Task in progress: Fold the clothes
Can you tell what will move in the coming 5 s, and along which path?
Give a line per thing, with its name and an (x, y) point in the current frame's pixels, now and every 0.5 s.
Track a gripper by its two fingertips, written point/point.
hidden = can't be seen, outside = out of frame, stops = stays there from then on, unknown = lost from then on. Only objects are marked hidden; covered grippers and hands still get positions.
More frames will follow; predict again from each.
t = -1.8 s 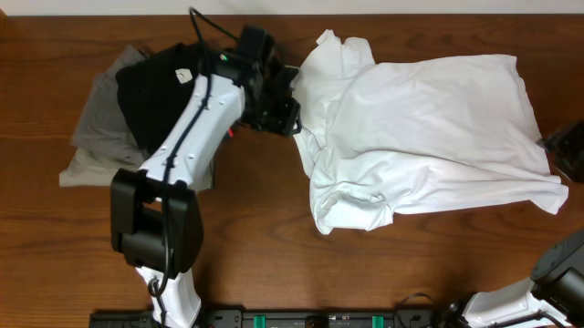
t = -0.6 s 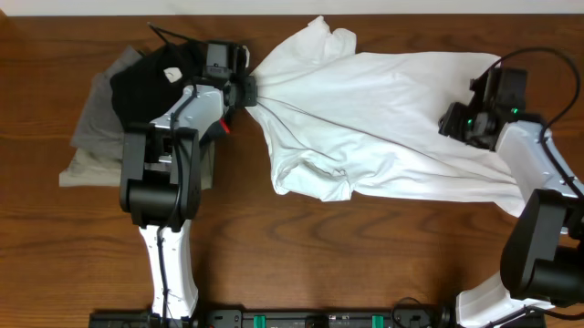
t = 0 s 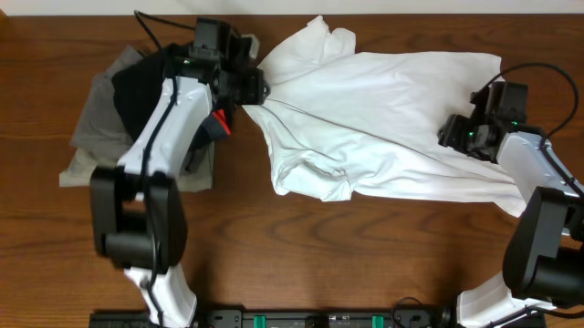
white t-shirt: (390, 125) (390, 125) (389, 126) (391, 134) (397, 138) (403, 142) stops
robot's left gripper: (259, 90)/(273, 91) (299, 156)/(320, 165) (292, 200)/(293, 200) (266, 210)/(267, 210) (262, 204)/(268, 206) (271, 193)/(284, 197) (282, 159)/(285, 161) (276, 160)/(277, 160) (261, 175)/(262, 175) (276, 147)/(279, 148) (277, 160)/(281, 161)
robot's right gripper: (439, 133)/(461, 141) (440, 137)/(464, 147) (446, 138)/(471, 148) (467, 155)/(475, 159) (491, 156)/(509, 169) (495, 140)/(515, 155) (476, 145)/(482, 149) (483, 163)/(487, 166) (498, 168)/(502, 172) stops

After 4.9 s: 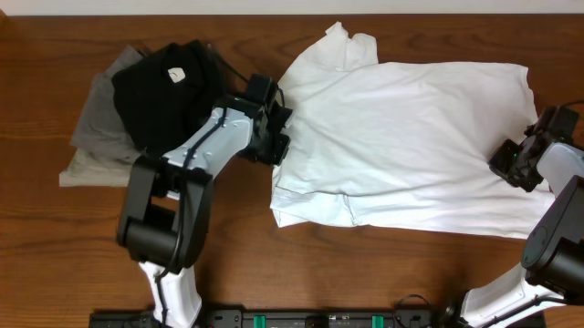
robot's left gripper: (277, 158)/(281, 159) (262, 164)/(263, 164) (242, 168)/(242, 168) (252, 144)/(268, 149) (288, 190)/(313, 204) (284, 193)/(306, 208) (285, 192)/(299, 202) (267, 184)/(288, 193) (276, 195)/(292, 199) (281, 206)/(282, 206) (285, 180)/(285, 180)
robot's right gripper: (497, 168)/(503, 172) (500, 169)/(506, 174) (501, 155)/(513, 163) (514, 126)/(534, 139) (507, 136)/(526, 152) (504, 140)/(523, 156) stops

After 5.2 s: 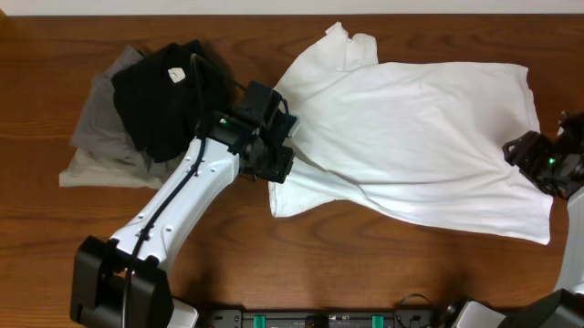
white t-shirt: (407, 142) (407, 141) (407, 141) (404, 134) (401, 125) (399, 118) stops
robot's left gripper: (284, 168)/(285, 168) (284, 163)/(285, 164) (286, 159)/(287, 159) (286, 158)/(287, 159) (281, 169)/(282, 169) (270, 139)/(271, 139) (279, 117)/(279, 117) (287, 103)/(288, 104) (266, 93)/(291, 111) (259, 154)/(293, 171) (287, 174)/(305, 183)
robot's right gripper: (506, 149)/(525, 166) (525, 196)/(541, 214) (539, 229)/(550, 248) (536, 236)/(541, 247) (548, 224)/(548, 224) (582, 165)/(582, 165) (557, 128)/(557, 128) (554, 126)/(554, 126) (542, 122)/(551, 134) (523, 154)/(530, 171) (512, 162)/(519, 179)

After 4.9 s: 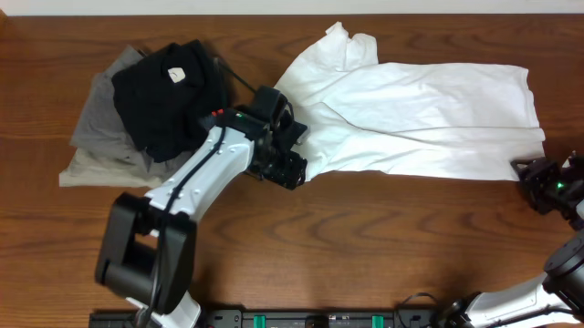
white t-shirt: (400, 117) (399, 117) (393, 120) (391, 121) (391, 121) (391, 121) (391, 121) (391, 121) (391, 126) (391, 134) (391, 137)
robot's left gripper: (285, 172)/(305, 182) (295, 181)/(296, 181) (273, 174)/(273, 174) (268, 173)/(268, 173) (267, 171)/(268, 172) (267, 171)/(268, 172) (267, 171)/(268, 172) (267, 171)/(268, 172) (266, 173)/(267, 174) (255, 178)/(257, 179) (240, 169)/(261, 178)
robot's right gripper: (513, 163)/(520, 180) (522, 149)/(531, 164) (529, 155)/(544, 173) (516, 163)/(516, 163) (522, 115)/(522, 115) (516, 147)/(521, 157) (531, 169)/(544, 186) (527, 178)/(536, 192) (534, 183)/(534, 183) (550, 190)/(550, 190) (547, 171)/(557, 189)

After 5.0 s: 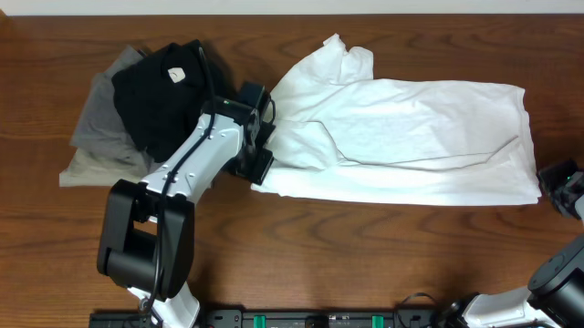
robot's left gripper: (240, 169)/(261, 178) (244, 124)/(270, 137) (266, 130)/(288, 142) (273, 135)/(284, 142) (278, 137)/(279, 137) (281, 107)/(282, 108) (272, 125)/(280, 130) (275, 137)/(276, 137) (276, 125)/(277, 125) (283, 102)/(284, 102) (273, 98)/(295, 109)
robot's right gripper: (547, 171)/(557, 189) (530, 138)/(540, 153) (498, 128)/(511, 141) (493, 128)/(506, 140) stops

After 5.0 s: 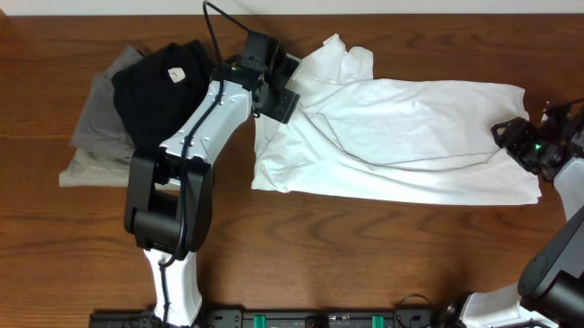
robot's left gripper: (273, 96)/(295, 107) (290, 50)/(311, 62) (294, 56)/(311, 65) (298, 64)/(309, 69) (305, 75)/(305, 76) (303, 76)/(304, 76) (281, 80)/(301, 90) (294, 67)/(312, 78) (303, 73)/(306, 75) (298, 67)/(313, 76) (300, 63)/(313, 71)
robot's right gripper: (494, 127)/(509, 141) (462, 123)/(480, 135) (450, 135)/(467, 146) (449, 138)/(465, 149) (450, 138)/(466, 149) (451, 134)/(467, 145) (454, 129)/(472, 140) (455, 130)/(472, 141) stops

